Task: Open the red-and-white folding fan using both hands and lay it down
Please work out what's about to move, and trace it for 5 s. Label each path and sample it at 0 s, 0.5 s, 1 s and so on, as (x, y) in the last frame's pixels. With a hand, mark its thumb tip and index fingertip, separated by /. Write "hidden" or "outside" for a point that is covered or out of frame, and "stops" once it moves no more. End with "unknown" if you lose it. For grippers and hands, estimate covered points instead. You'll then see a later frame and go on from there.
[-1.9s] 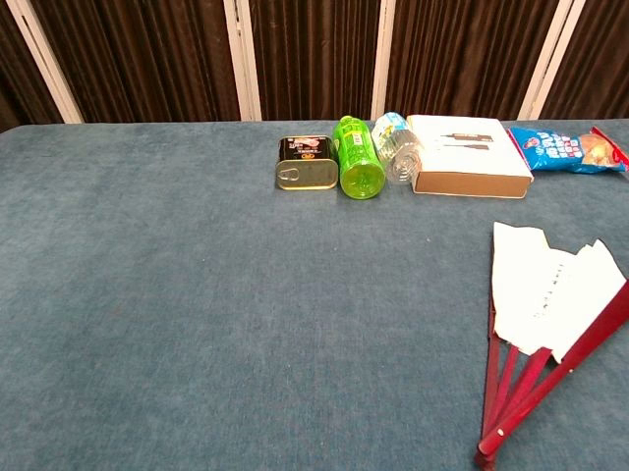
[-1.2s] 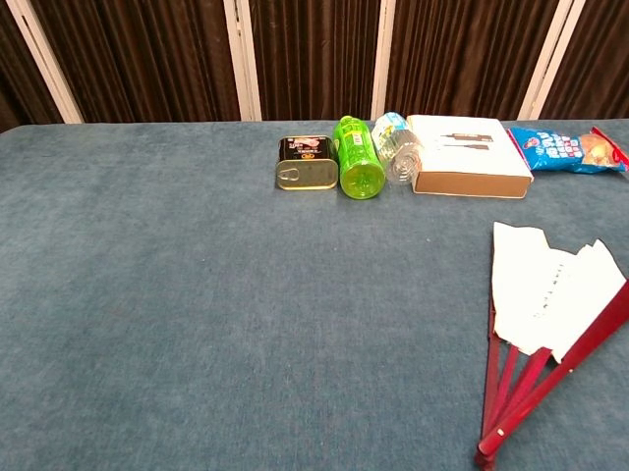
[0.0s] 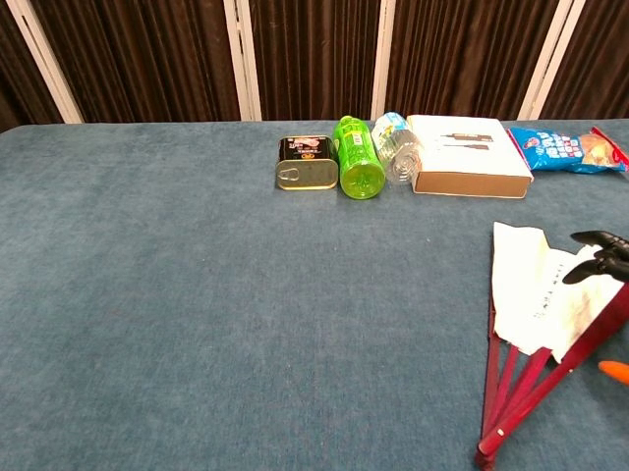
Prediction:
red-and-white folding fan: (544, 320) (544, 320) (544, 320) (544, 321) (541, 321) (547, 304) (554, 291) (551, 262) (522, 209) (472, 136) (399, 74)
right hand: (601, 366)/(564, 281) (604, 364)/(572, 287) (613, 374)/(581, 304) (599, 378)/(574, 324) (580, 372)/(572, 336) (589, 321)/(583, 305) (593, 308)/(588, 296) (579, 266)/(578, 253) (539, 194)/(541, 181) (477, 109)/(478, 91) (401, 34)/(403, 21)

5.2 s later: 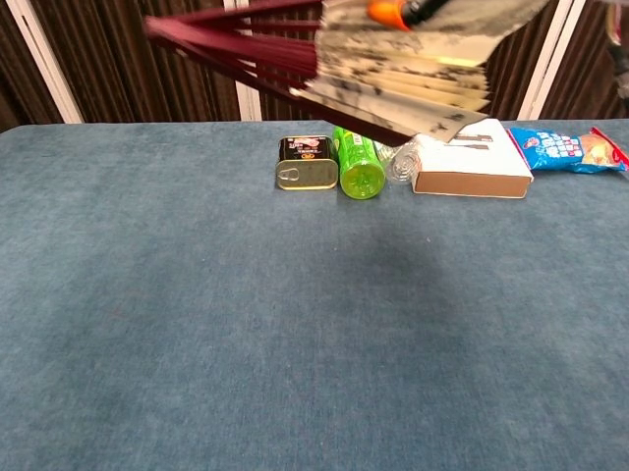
red-and-white folding fan: (367, 55) (275, 57) (221, 79) (212, 83) (230, 81) (230, 77) (240, 76) (253, 74) (270, 58) (286, 68) (302, 85)
left hand: outside (0, 226)/(15, 128) (51, 213)/(59, 108) (146, 209)/(150, 111) (210, 206)/(208, 120) (274, 204)/(265, 132) (294, 178)/(276, 144) (285, 173)/(264, 157) (223, 148)/(196, 134) (152, 136)/(134, 114) (97, 109)/(84, 84)
right hand: (370, 9)/(374, 0) (288, 5)/(300, 0) (227, 32)/(246, 8) (219, 32)/(238, 7) (240, 31)/(258, 5) (238, 22)/(258, 0) (250, 17)/(268, 0) (271, 7)/(290, 0) (317, 0)/(334, 0) outside (467, 36)/(472, 14)

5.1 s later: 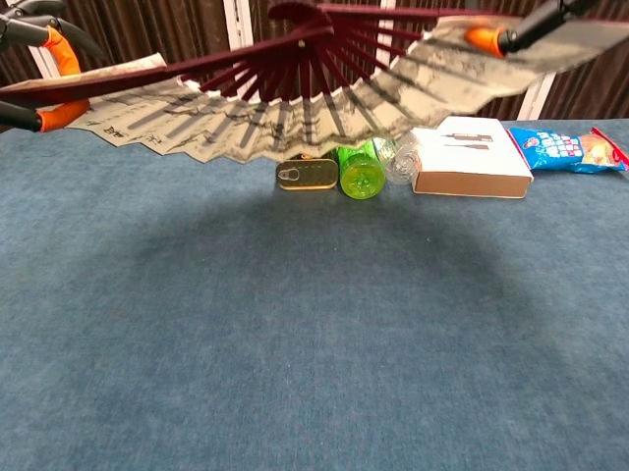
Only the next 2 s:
red-and-white folding fan: (305, 88) (301, 116) (267, 182) (261, 219) (267, 241)
left hand: (86, 104)/(74, 79) (75, 118)/(67, 102) (60, 155)/(89, 104) (31, 192)/(74, 100) outside
right hand: (467, 36)/(472, 14) (475, 107)/(478, 89) (528, 170)/(481, 94) (557, 176)/(506, 92) (567, 177)/(522, 93)

